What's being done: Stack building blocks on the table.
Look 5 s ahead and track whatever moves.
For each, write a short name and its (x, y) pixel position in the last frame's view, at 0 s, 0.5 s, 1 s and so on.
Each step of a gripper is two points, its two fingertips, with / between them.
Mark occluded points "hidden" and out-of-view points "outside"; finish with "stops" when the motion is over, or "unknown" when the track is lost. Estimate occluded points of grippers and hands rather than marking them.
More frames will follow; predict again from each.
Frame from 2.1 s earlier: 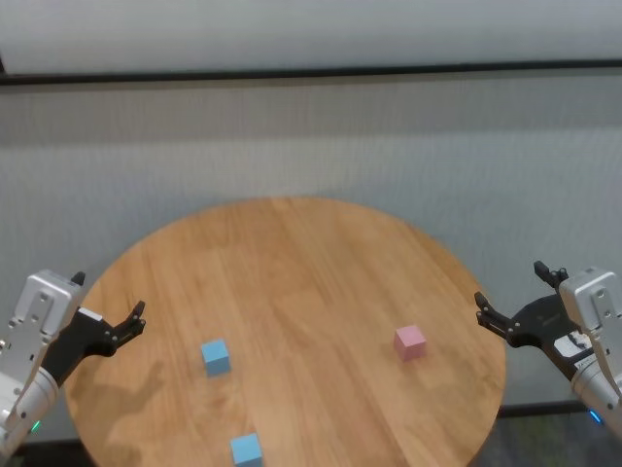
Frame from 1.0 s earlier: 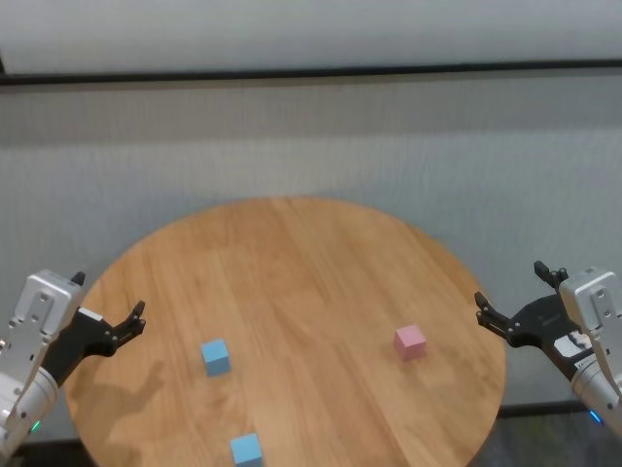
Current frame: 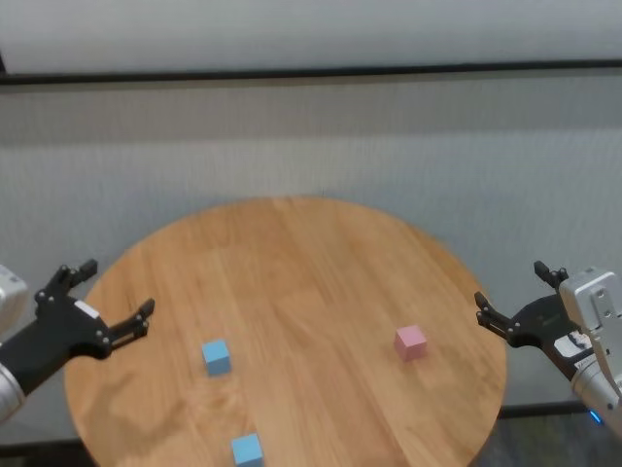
robot's left gripper: (106, 260)/(157, 299) (156, 288)/(200, 336) (211, 330)/(247, 387) (237, 358)/(267, 420) (245, 373)/(272, 435) (249, 390)/(273, 454) (254, 397)/(276, 461) (256, 401)/(277, 464) stops

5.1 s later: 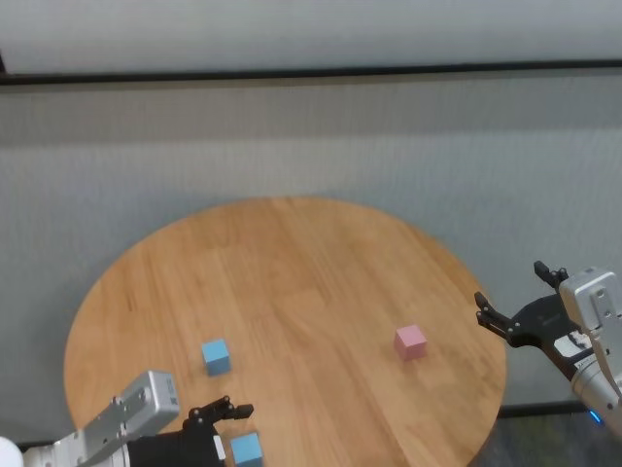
light blue cube: (247, 452) (247, 452) (247, 452) (247, 452) (247, 452) (247, 452) (247, 451) (248, 449) (270, 398) (298, 343) (310, 337)
robot's left gripper: (255, 404)/(275, 464) (254, 407)/(274, 465) (253, 409)/outside (253, 411)/outside (253, 413)/outside (253, 415)/outside (255, 420)/(268, 459) (261, 417)/(270, 443) (280, 370)/(291, 393) (301, 317)/(314, 338) (314, 309)/(328, 329)

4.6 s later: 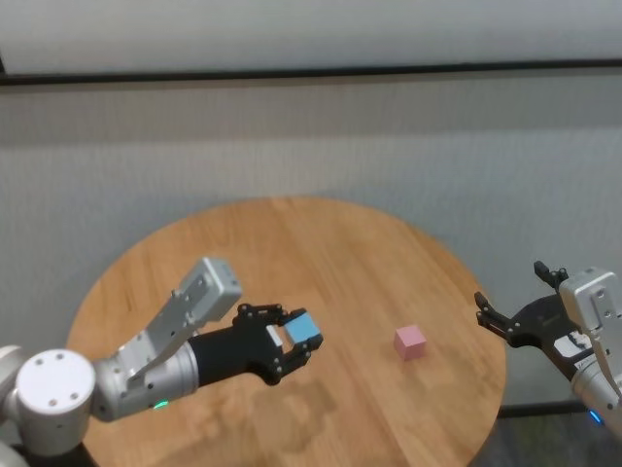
light blue cube: (303, 333) (312, 338) (321, 343) (330, 346) (329, 342) (326, 342) (322, 344) (319, 346) stops
robot's left gripper: (305, 312)/(318, 333) (316, 311)/(329, 331) (323, 322)/(336, 342) (333, 323)/(346, 342) (334, 321)/(346, 339) (329, 322)/(342, 339) (326, 324)/(338, 341) (322, 324)/(335, 341) (318, 319)/(335, 342) (305, 300)/(332, 337) (271, 277)/(305, 323)

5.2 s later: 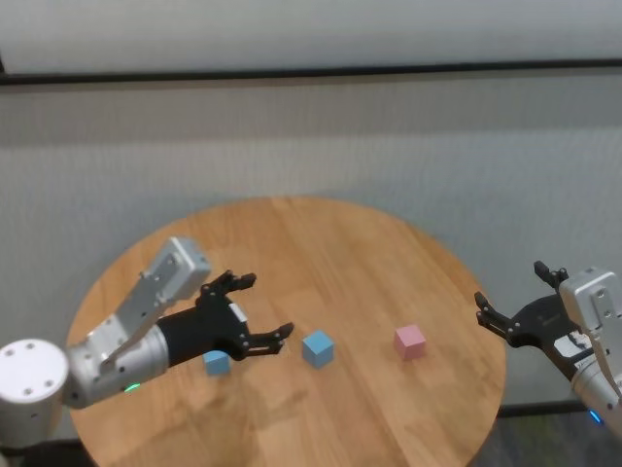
robot's right gripper: (478, 296)/(532, 268) (473, 295)/(526, 267) (441, 299)/(493, 273) (415, 304)/(467, 286) (406, 309)/(458, 298) (396, 320)/(448, 309) (391, 331)/(442, 320) (387, 339)/(438, 327) (384, 345)/(435, 333) (382, 349)/(432, 337) (382, 350)/(431, 337)

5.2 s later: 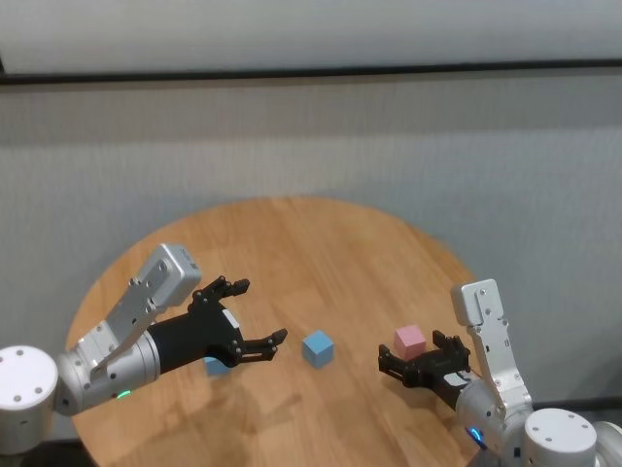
pink cube: (410, 342) (410, 342) (410, 342) (410, 342) (410, 342) (409, 337) (407, 332) (392, 322) (357, 305) (327, 295) (318, 310)
robot's right gripper: (381, 349)/(431, 337) (379, 347)/(428, 335) (379, 347)/(428, 335) (379, 348)/(428, 335) (381, 346)/(426, 335) (387, 344)/(419, 336) (392, 339)/(412, 333) (376, 311)/(394, 305) (337, 293)/(354, 285) (310, 301)/(326, 293) (303, 316)/(319, 307)

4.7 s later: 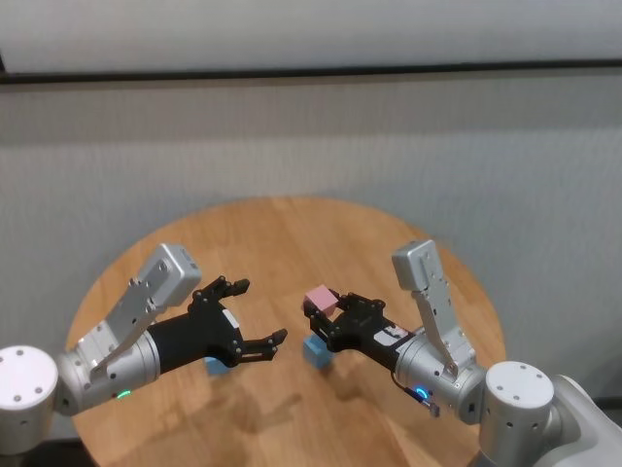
pink cube: (321, 303) (317, 315) (319, 323) (320, 328) (323, 330) (322, 331) stops
robot's right gripper: (306, 307)/(322, 299) (303, 321)/(319, 312) (305, 329)/(320, 320) (305, 335)/(321, 325) (308, 336)/(323, 326) (308, 336)/(323, 326) (306, 335)/(321, 325) (304, 335)/(320, 325) (303, 335)/(319, 325) (303, 336)/(319, 326) (299, 334)/(325, 318)

